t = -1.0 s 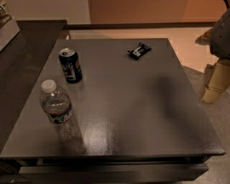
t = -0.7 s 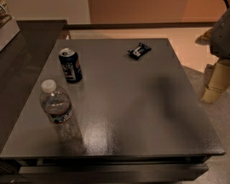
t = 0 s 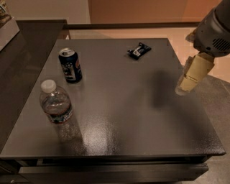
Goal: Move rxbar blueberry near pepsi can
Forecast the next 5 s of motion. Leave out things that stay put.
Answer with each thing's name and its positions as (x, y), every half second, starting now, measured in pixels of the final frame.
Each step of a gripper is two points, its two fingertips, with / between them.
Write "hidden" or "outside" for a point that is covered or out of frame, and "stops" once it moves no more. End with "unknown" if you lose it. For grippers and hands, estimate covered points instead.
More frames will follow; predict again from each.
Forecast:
robot gripper with yellow fingers: (180, 92)/(187, 38) (164, 81)/(177, 37) (152, 70)/(168, 35) (144, 62)/(160, 34) (137, 59)/(153, 37) (132, 59)/(147, 40) (130, 60)/(145, 42) (129, 60)/(142, 44) (129, 60)/(141, 46) (130, 59)/(139, 48) (130, 59)/(137, 50)

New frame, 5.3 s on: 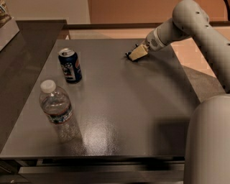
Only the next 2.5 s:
dark blue snack bar: (136, 53) (129, 55) (120, 59) (111, 64) (104, 68) (97, 73)
robot gripper with yellow fingers: (130, 58)/(135, 51) (125, 61)/(129, 53) (116, 66)/(120, 56) (108, 71)/(111, 60) (101, 75)/(104, 64) (94, 80)/(97, 68)

